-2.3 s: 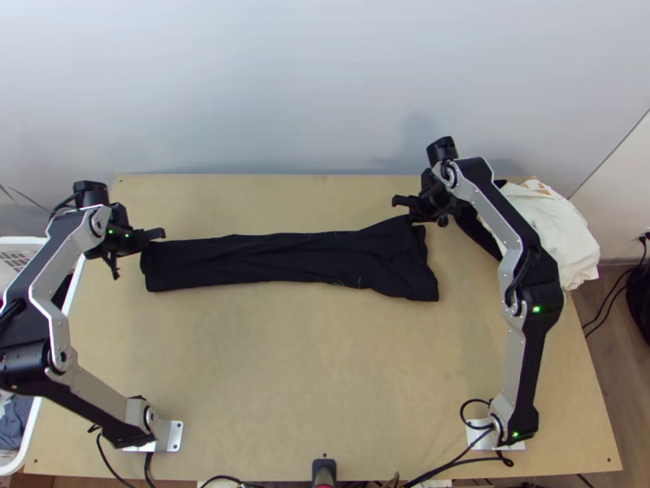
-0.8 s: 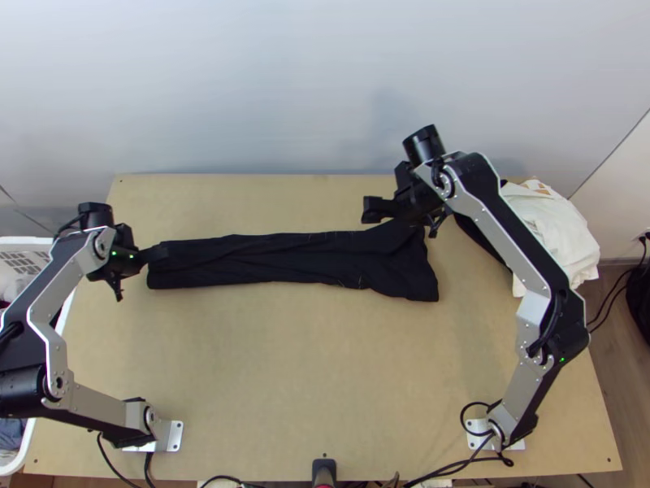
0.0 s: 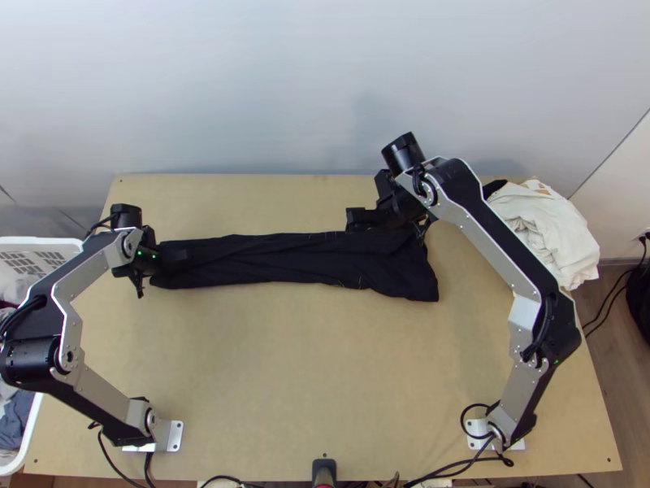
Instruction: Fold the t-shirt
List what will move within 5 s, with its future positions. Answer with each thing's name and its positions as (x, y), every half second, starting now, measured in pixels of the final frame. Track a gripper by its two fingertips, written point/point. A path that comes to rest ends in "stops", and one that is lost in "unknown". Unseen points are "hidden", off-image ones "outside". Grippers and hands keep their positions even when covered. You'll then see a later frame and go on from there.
black trousers: (308, 260) (309, 258) (310, 252) (316, 247) (334, 249) (352, 250) (363, 254) (368, 259) stops
robot's left gripper: (165, 274)/(183, 269) (173, 242)/(174, 242) (180, 211)/(182, 211) (207, 187)/(208, 187) (250, 187)/(251, 187) (328, 209)/(329, 209) (383, 219)/(384, 219) (404, 242)/(405, 242) (398, 237)/(425, 248) (338, 206)/(375, 214) (251, 196)/(290, 196)
robot's right gripper: (344, 230)/(379, 228) (333, 240)/(368, 237) (313, 259)/(344, 254) (313, 268)/(343, 263) (336, 221)/(371, 220) (409, 203)/(445, 213) (438, 203)/(472, 218) (441, 208)/(475, 225) (445, 210)/(478, 228) (418, 206)/(452, 217) (366, 258)/(400, 237)

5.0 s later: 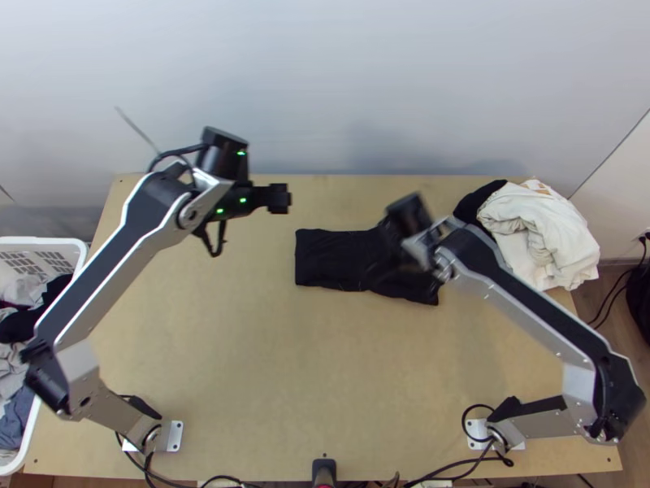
black trousers: (370, 260) (370, 260) (370, 260) (370, 260) (370, 260) (368, 258) (365, 252) (400, 226) (490, 191) (534, 173) (556, 188)
robot's left gripper: (251, 196)/(290, 196) (211, 207)/(249, 202) (205, 216)/(242, 211) (202, 216)/(239, 211) (202, 216)/(239, 211) (201, 219)/(237, 213) (198, 217)/(235, 211) (194, 213)/(231, 206) (189, 219)/(227, 213) (188, 226)/(225, 220) (182, 230)/(219, 222)
robot's right gripper: (366, 258)/(400, 237) (357, 297)/(378, 265) (360, 290)/(375, 258) (363, 284)/(377, 253) (371, 293)/(377, 261) (376, 278)/(380, 248) (373, 251)/(374, 249) (399, 202)/(401, 200) (507, 161)/(511, 159) (570, 138)/(573, 137) (597, 168)/(600, 166)

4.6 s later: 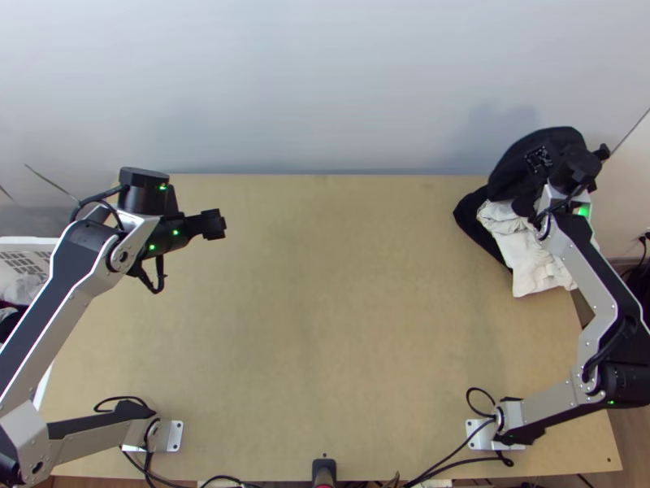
black trousers: (539, 171) (561, 192) (559, 201) (557, 209) (557, 217) (558, 222) (537, 234) (536, 234) (541, 231) stops
robot's left gripper: (185, 227)/(223, 220) (183, 229)/(219, 222) (183, 231)/(220, 223) (179, 233)/(216, 225) (181, 237)/(217, 229) (176, 239)/(213, 231) (174, 242)/(210, 234) (171, 243)/(208, 235) (161, 251)/(198, 242) (123, 265)/(163, 258) (105, 283)/(145, 274)
robot's right gripper: (569, 143)/(573, 141) (601, 174)/(604, 171) (573, 230)/(575, 227) (554, 240)/(587, 219) (581, 176)/(634, 172) (552, 179)/(594, 189) (494, 243)/(529, 251) (505, 229)/(542, 237) (528, 183)/(573, 191) (499, 232)/(546, 238) (473, 291)/(517, 289)

